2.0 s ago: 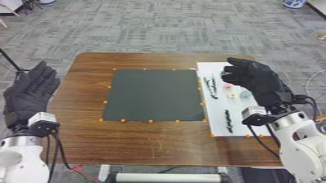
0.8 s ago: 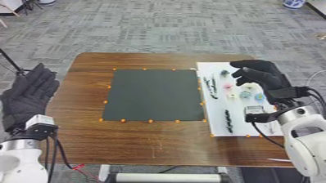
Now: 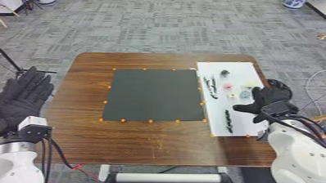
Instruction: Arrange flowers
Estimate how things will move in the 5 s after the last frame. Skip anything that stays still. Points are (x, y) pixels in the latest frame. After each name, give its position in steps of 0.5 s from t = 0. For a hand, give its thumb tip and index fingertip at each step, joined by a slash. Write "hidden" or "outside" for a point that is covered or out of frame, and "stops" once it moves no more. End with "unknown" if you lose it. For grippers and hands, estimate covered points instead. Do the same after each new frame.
narrow green leafy sprig: (229, 121) (229, 121) (229, 121) (229, 121) (229, 121) (229, 121) (229, 121) hidden hidden hidden (239, 119)
left robot hand: (11, 80)/(34, 67) (11, 80)/(35, 67) (8, 81)/(32, 68) (5, 81)/(29, 69) (0, 83)/(24, 69) (0, 84)/(24, 70) (0, 85)/(25, 72) (0, 85)/(25, 72) stops
right robot hand: (233, 107)/(253, 89) (219, 121)/(236, 102) (223, 125)/(234, 108) (228, 125)/(233, 109) (224, 123)/(228, 111) (225, 120)/(229, 109) (226, 117)/(230, 106) (224, 118)/(228, 108) (222, 119)/(226, 110) (224, 120)/(229, 111) (233, 120)/(239, 112)

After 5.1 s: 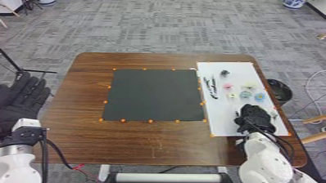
narrow green leafy sprig: (239, 119) (214, 100) (165, 91) (131, 94) (128, 100) (127, 105) (128, 109) (127, 109) (124, 110) stops
left robot hand: (2, 85)/(28, 73) (1, 87)/(26, 75) (1, 95)/(25, 83) (7, 91)/(30, 81) (11, 89)/(34, 78) (14, 88)/(36, 77) (13, 89)/(35, 78) (16, 89)/(38, 79) (20, 87)/(42, 77) (23, 88)/(44, 78) (20, 85)/(43, 74)
right robot hand: (235, 120)/(241, 112) (210, 101)/(215, 93) (160, 88)/(165, 81) (128, 89)/(132, 81) (126, 96)/(130, 88) (126, 99)/(131, 90) (130, 99)/(137, 86) (129, 110)/(133, 102) (123, 114)/(123, 104) (124, 114)/(125, 103) (139, 95)/(134, 90)

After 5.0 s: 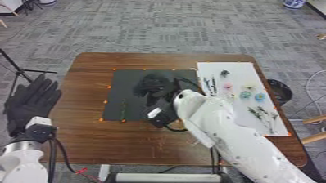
bushy branched green sprig: (264, 118) hidden hidden (264, 118) (264, 118) (264, 118) (265, 114) (229, 98) (185, 87) (158, 99) (151, 106)
left robot hand: (20, 85)/(43, 74) (39, 61)/(61, 54) (36, 58)/(59, 50) (35, 63)/(58, 55) (34, 65)/(57, 57) (34, 68)/(56, 60) (30, 71)/(53, 63) (24, 79)/(48, 69) (20, 86)/(43, 75) stops
right robot hand: (139, 95)/(134, 90) (203, 79)/(208, 70) (249, 93)/(256, 80) (265, 111)/(275, 94) (262, 121)/(278, 110) (262, 127)/(272, 119) (266, 122)/(274, 115) (233, 106)/(240, 98) (191, 93)/(197, 85) (161, 102)/(165, 94) (154, 105)/(158, 96)

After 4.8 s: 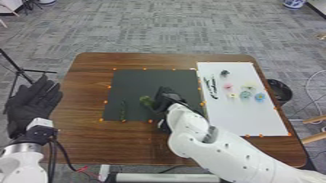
forked dark green sprig: (211, 87) (211, 87) (211, 87) (211, 87) (211, 87) (211, 87) (211, 88) (209, 88) (207, 87) (200, 85) (182, 96)
left robot hand: (22, 85)/(45, 75) (21, 85)/(44, 75) (20, 85)/(43, 75) (19, 84)/(42, 74) (23, 82)/(44, 73) (28, 79)/(49, 70) (33, 80)/(55, 71) (35, 82)/(56, 73) (36, 84)/(57, 75) (37, 85)/(59, 76) (39, 84)/(61, 75)
right robot hand: (153, 108)/(156, 100) (155, 101)/(160, 89) (156, 94)/(164, 79) (157, 87)/(169, 69) (182, 86)/(195, 69) (200, 87)/(212, 72) (203, 92)/(211, 80) (204, 92)/(208, 82) (205, 92)/(207, 84) (200, 92)/(203, 85) (183, 101)/(188, 93)

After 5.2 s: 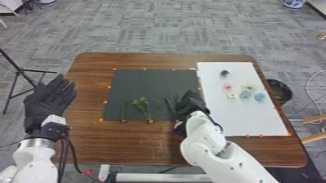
white flower: (232, 96) (232, 96) (232, 96) hidden hidden hidden hidden hidden hidden (120, 93) (107, 102)
left robot hand: (41, 83)/(62, 74) (41, 84)/(62, 75) (39, 84)/(60, 76) (37, 84)/(58, 76) (40, 79)/(61, 70) (43, 74)/(64, 65) (44, 71)/(65, 62) (37, 77)/(59, 67) (29, 83)/(53, 73) (26, 86)/(49, 76) (27, 85)/(50, 75)
right robot hand: (176, 109)/(180, 102) (175, 111)/(179, 103) (178, 114)/(182, 105) (206, 89)/(214, 79) (214, 94)/(221, 84) (222, 98)/(227, 89) (222, 101)/(225, 93) (188, 98)/(189, 89) (154, 95)/(153, 85) (125, 96)/(122, 84) (111, 100)/(108, 89)

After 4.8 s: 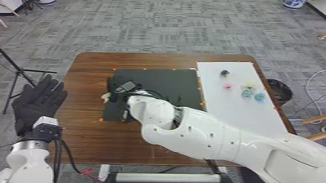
white flower: (106, 97) (108, 110) hidden hidden hidden hidden (110, 109) stops
left robot hand: (27, 85)/(50, 75) (27, 84)/(50, 74) (24, 84)/(49, 74) (22, 84)/(47, 73) (21, 84)/(46, 74) (23, 85)/(47, 74) (24, 86)/(48, 76) (23, 86)/(47, 77) (21, 77)/(47, 69) (22, 66)/(48, 57) (19, 65)/(46, 55)
right robot hand: (111, 100)/(109, 87) (111, 101)/(106, 91) (111, 114)/(96, 105) (110, 126)/(86, 119) (108, 128)/(93, 123) (106, 124)/(99, 117) (109, 114)/(102, 108) (125, 87)/(120, 81) (180, 75)/(178, 65) (230, 86)/(230, 74) (245, 98)/(244, 86)

